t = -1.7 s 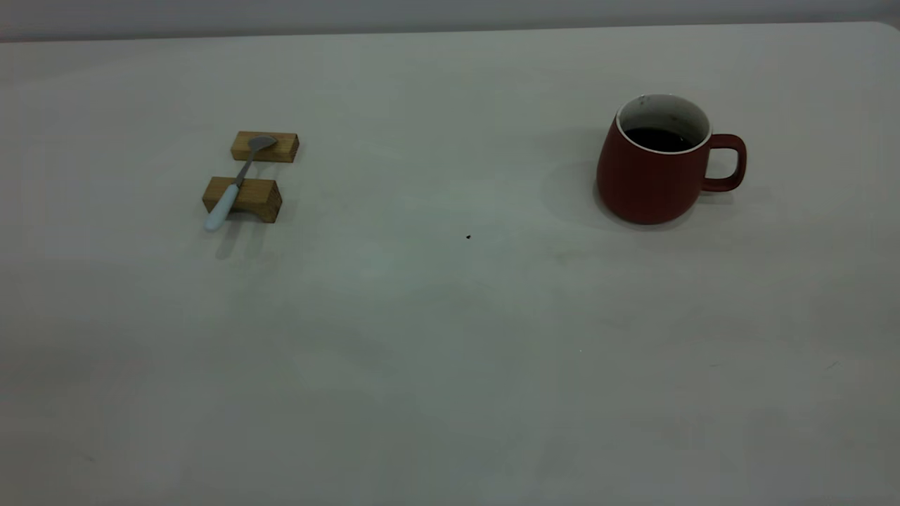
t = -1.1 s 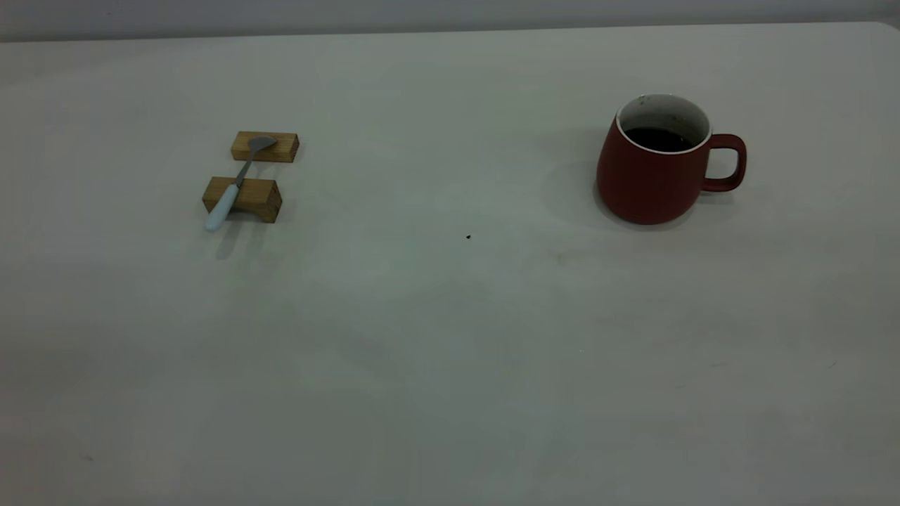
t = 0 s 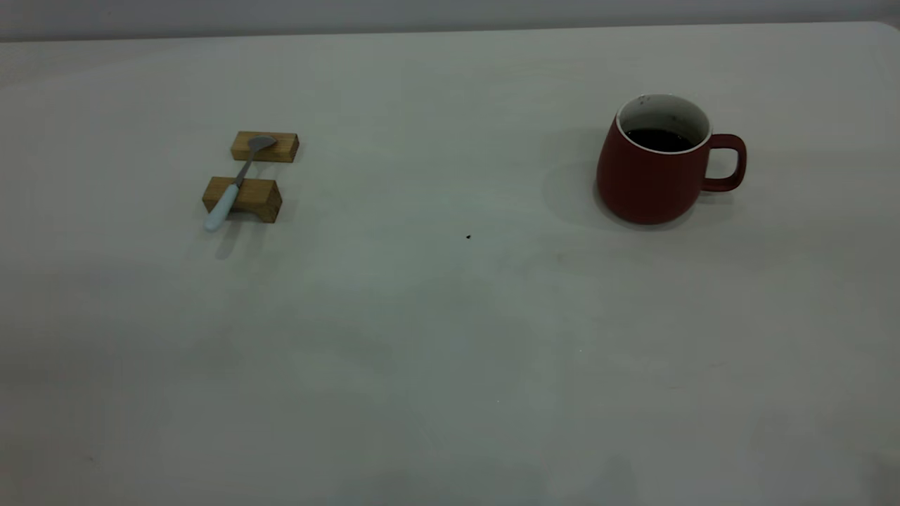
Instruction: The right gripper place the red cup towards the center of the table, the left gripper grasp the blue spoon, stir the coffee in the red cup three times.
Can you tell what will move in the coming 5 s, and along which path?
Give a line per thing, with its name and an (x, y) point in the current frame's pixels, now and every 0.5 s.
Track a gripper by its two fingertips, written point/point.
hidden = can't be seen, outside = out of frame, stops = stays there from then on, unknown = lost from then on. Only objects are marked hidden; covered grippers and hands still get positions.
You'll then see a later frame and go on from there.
red cup: (662, 160) (662, 160) (662, 160) (662, 160) (662, 160) (662, 160) (662, 160) (662, 160) (642, 160) (548, 160) (477, 168)
robot's right gripper: outside outside (797, 98)/(846, 69) (783, 141)/(813, 104) (794, 174)/(815, 141) (805, 171)/(796, 128) (765, 154)/(758, 123) (759, 175)/(751, 150) (708, 169)/(699, 146) (596, 172)/(588, 148) (533, 182)/(525, 158)

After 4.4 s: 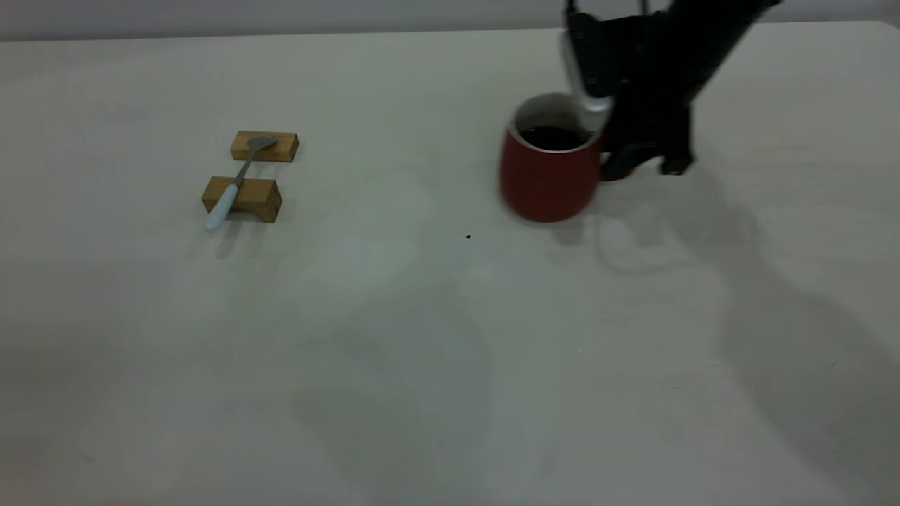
red cup: (558, 159) (477, 167) stops
robot's right gripper: (612, 171)/(604, 147) (533, 181)/(525, 157) (580, 151)/(566, 130) (656, 59)/(640, 40) outside outside outside outside outside stops

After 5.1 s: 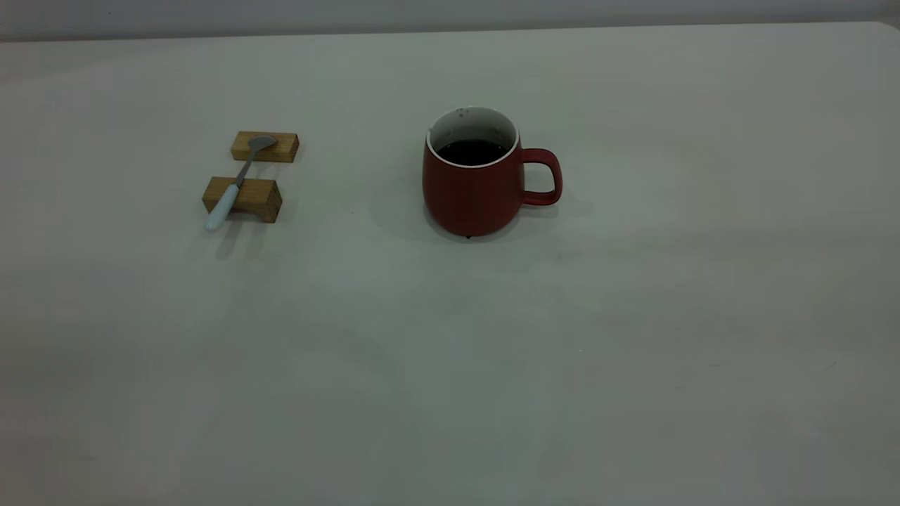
blue-handled spoon: (239, 183) (239, 183) (239, 183) (239, 183) (239, 183) (239, 183) (238, 183) (239, 181) (296, 105) (353, 29) (382, 1)
robot's left gripper: outside outside outside outside (25, 95)/(100, 92) (128, 172)/(192, 167) (171, 218)/(230, 212) (197, 233)/(248, 227) (218, 228)/(231, 226) (323, 66)/(334, 57) outside

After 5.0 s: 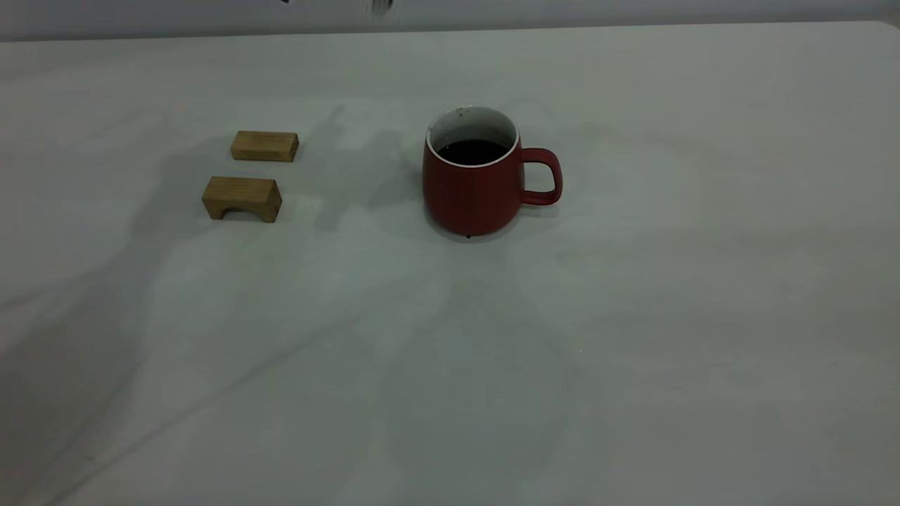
blue-handled spoon: (382, 1) (470, 25) (517, 54) (516, 76) (513, 97) (495, 102) (476, 106) (489, 119) (479, 135) (469, 137) (474, 129)
robot's left gripper: outside outside (579, 25)/(577, 18) (543, 104)/(541, 98) (567, 79)/(564, 71) (514, 98)/(512, 92) (535, 100)/(535, 94) (532, 88)/(530, 80) (507, 122)/(508, 115) (499, 125)/(501, 117) (465, 155)/(491, 107)

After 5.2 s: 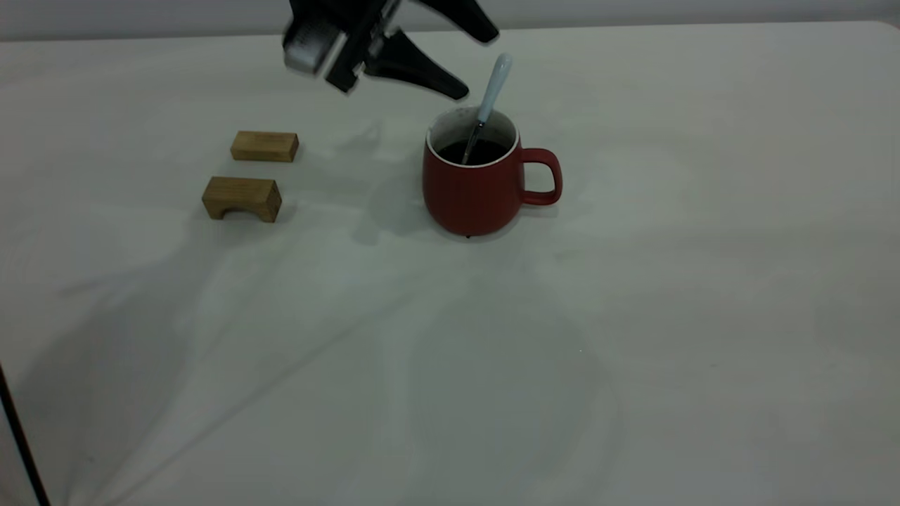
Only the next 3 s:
robot's left gripper: (462, 96)/(495, 38) (319, 8)/outside outside outside outside outside outside

